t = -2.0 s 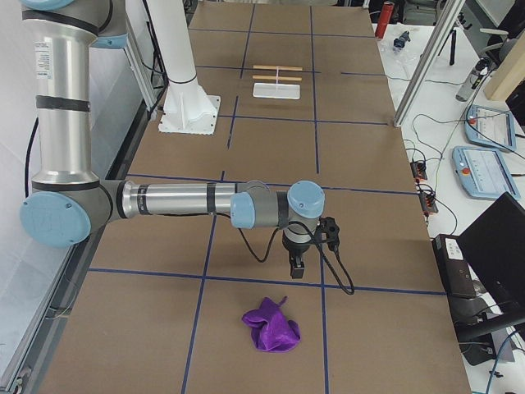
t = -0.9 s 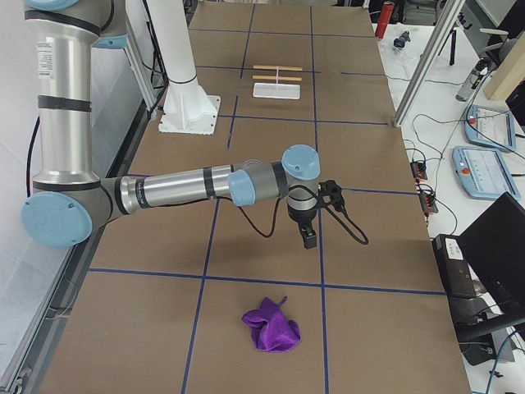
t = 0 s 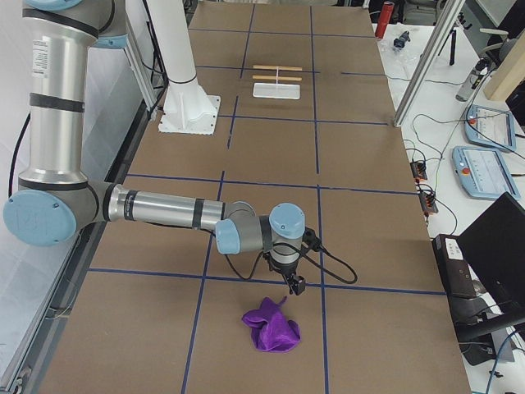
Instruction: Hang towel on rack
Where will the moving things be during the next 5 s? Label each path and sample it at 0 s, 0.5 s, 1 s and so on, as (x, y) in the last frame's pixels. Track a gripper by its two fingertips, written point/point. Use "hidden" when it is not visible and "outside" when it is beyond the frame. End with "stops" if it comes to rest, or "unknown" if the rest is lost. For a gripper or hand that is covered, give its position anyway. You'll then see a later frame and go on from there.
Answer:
purple towel: (272, 328) (272, 328) (272, 329) (279, 315) (298, 280) (314, 242) (318, 177) (310, 135) (303, 111) (297, 101) (292, 91)
robot's left gripper: outside outside outside outside outside outside (317, 2)/(314, 4) (314, 21)/(317, 21) (303, 49)/(310, 50) (301, 66)/(312, 68) (298, 71)/(309, 72)
robot's right gripper: (270, 276)/(289, 296) (262, 299)/(280, 317) (262, 315)/(275, 327) (268, 320)/(269, 321) (286, 287)/(287, 288) (315, 223)/(316, 223) (318, 157)/(318, 158) (309, 117)/(309, 118) (295, 90)/(295, 90) (288, 78)/(289, 79) (288, 76)/(288, 76)

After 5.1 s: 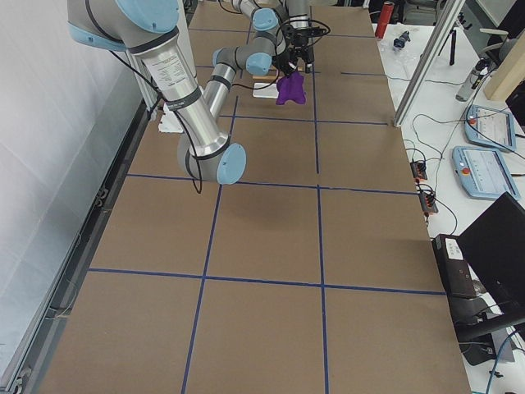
purple towel: (290, 88) (290, 88) (290, 88) (290, 88) (291, 89) (292, 90) (292, 89) (288, 82) (285, 75) stops
robot's left gripper: (297, 72)/(308, 73) (296, 75)/(305, 76) (297, 78)/(302, 78) (299, 78)/(299, 78) (300, 78)/(300, 78) (300, 78)/(301, 78) (300, 77)/(300, 77) (295, 67)/(295, 67) (290, 62)/(290, 62) (291, 59)/(291, 59) (292, 58)/(293, 59)
robot's right gripper: (288, 76)/(288, 76) (288, 76)/(288, 76) (288, 76)/(288, 76) (288, 77)/(288, 77) (287, 79)/(288, 79) (285, 82)/(286, 82) (280, 85)/(291, 91) (284, 96)/(300, 107) (292, 114)/(309, 124) (300, 124)/(318, 134) (302, 126)/(320, 136)

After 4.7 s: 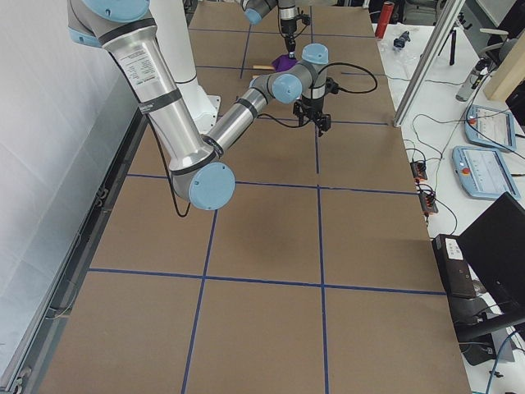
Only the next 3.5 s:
robot's left gripper: (292, 58)/(292, 59) (291, 56)/(293, 59) (290, 53)/(294, 58) (302, 35)/(303, 40) (307, 12)/(302, 19) outside outside outside
robot's right gripper: (301, 126)/(319, 136) (302, 126)/(320, 136) (302, 128)/(320, 139) (307, 144)/(323, 158) (306, 188)/(319, 208) (292, 238)/(304, 265) (287, 249)/(297, 278) (287, 250)/(295, 279)

